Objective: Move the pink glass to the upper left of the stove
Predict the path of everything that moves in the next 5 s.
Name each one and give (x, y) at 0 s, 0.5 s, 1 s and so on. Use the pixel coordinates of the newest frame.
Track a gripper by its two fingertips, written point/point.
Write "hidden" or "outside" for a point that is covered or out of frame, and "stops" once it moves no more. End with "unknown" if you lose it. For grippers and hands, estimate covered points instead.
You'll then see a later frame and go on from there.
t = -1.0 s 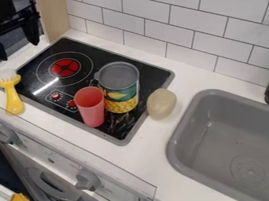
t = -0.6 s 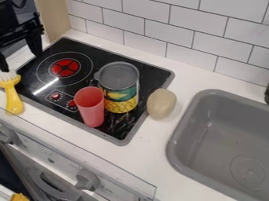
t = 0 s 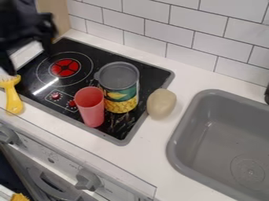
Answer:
pink plastic glass: (90, 107) (90, 107) (90, 107) (98, 110) (103, 113) (101, 104) (84, 77) (69, 35) (70, 32) (63, 38) (61, 39)
black robot gripper: (13, 75)/(49, 55) (47, 87)/(86, 84) (58, 102)/(97, 104) (68, 111)/(106, 114) (80, 115)/(110, 112) (82, 105)/(95, 101) (66, 79)/(76, 74) (55, 38)/(64, 30) (57, 35)/(65, 27) (52, 42)/(59, 33) (42, 45)/(56, 34)

